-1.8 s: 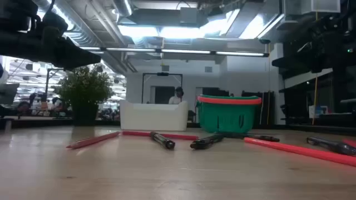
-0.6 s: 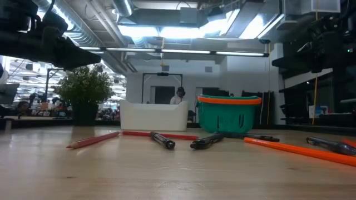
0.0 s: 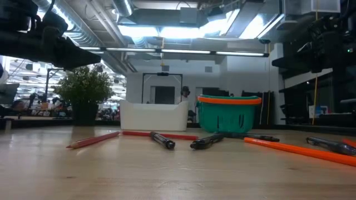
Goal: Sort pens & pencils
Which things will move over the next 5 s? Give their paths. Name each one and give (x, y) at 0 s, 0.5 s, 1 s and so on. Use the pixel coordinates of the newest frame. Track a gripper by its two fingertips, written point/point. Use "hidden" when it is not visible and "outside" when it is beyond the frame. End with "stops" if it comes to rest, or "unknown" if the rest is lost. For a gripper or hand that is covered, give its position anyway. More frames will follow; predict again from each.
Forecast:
robot's right gripper: (273, 64)/(272, 64) (273, 64)/(272, 64) (273, 64)/(272, 64) (273, 43)/(273, 44) (276, 35)/(276, 36) (283, 26)/(282, 27) (275, 38)/(274, 40) (309, 79)/(309, 80) (326, 92)/(325, 92) (338, 91)/(339, 92) outside

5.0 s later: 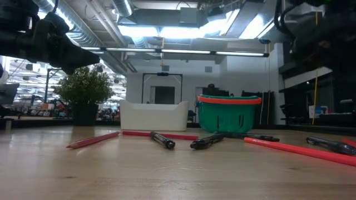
robot's left gripper: (100, 61)/(99, 59) (99, 61)/(98, 58) (99, 60)/(98, 59) (99, 61)/(98, 59) (99, 60)/(98, 58) (100, 51)/(99, 49) (100, 51)/(99, 48) stops
robot's right gripper: outside outside outside (338, 124)/(334, 124) (326, 121)/(323, 121) (352, 125)/(348, 124) outside outside outside outside/(346, 135) outside/(351, 150)

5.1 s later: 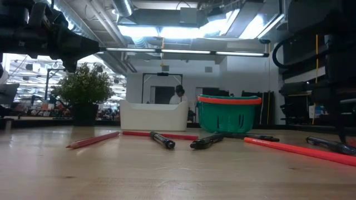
orange pencil: (354, 143) hidden hidden (354, 129) (315, 102) (264, 82) (235, 74) (228, 79) (223, 89) (221, 96) (222, 96)
robot's left gripper: (100, 49)/(99, 46) (100, 49)/(99, 46) (100, 50)/(99, 46) (100, 50)/(99, 47) (100, 52)/(98, 48) (98, 59)/(97, 56) stops
robot's right gripper: outside/(348, 149) outside outside outside (324, 100)/(320, 100) (264, 82)/(262, 82) (237, 76)/(235, 75) (225, 77)/(224, 76) (221, 89)/(219, 89) (225, 97)/(224, 97) (226, 96)/(225, 96)

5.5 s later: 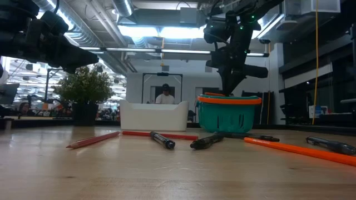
robot's right gripper: (226, 96)/(224, 96) (226, 96)/(224, 95) (223, 95)/(222, 94) (223, 95)/(221, 95) (222, 95)/(221, 95) (223, 96)/(221, 95) (224, 104)/(223, 103) (226, 106)/(225, 105) (226, 106)/(224, 105) (226, 106)/(223, 105) (225, 105)/(221, 104)

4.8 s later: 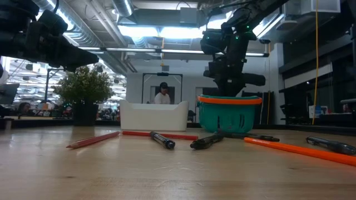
robot's left gripper: (98, 60)/(97, 59) (98, 60)/(97, 59) (96, 60)/(94, 57) (88, 53)/(84, 50) (81, 49)/(76, 45) (81, 49)/(76, 45) (81, 48)/(76, 46) (81, 48)/(76, 46) (82, 49)/(76, 47) stops
robot's right gripper: (225, 106)/(221, 104) (224, 102)/(220, 100) (238, 69)/(235, 69) (283, 114)/(281, 114) (297, 115)/(297, 119) (303, 108)/(309, 114) (268, 72)/(275, 82) (254, 80)/(261, 88) (262, 54)/(262, 55) (297, 99)/(304, 102) (296, 120)/(303, 121)

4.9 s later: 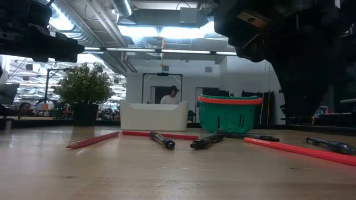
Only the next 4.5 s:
orange pencil: (304, 151) (304, 151) (304, 151) (304, 150) (304, 150) (301, 142) (297, 132) (282, 117) (264, 101) (245, 86)
robot's right gripper: (297, 118)/(304, 119) (282, 120)/(289, 121) (275, 130)/(290, 132) (282, 155)/(296, 156) (287, 156)/(295, 156) (284, 156)/(286, 156) (276, 134)/(278, 134) (290, 87)/(292, 87) (257, 76)/(258, 75) (239, 86)/(240, 86)

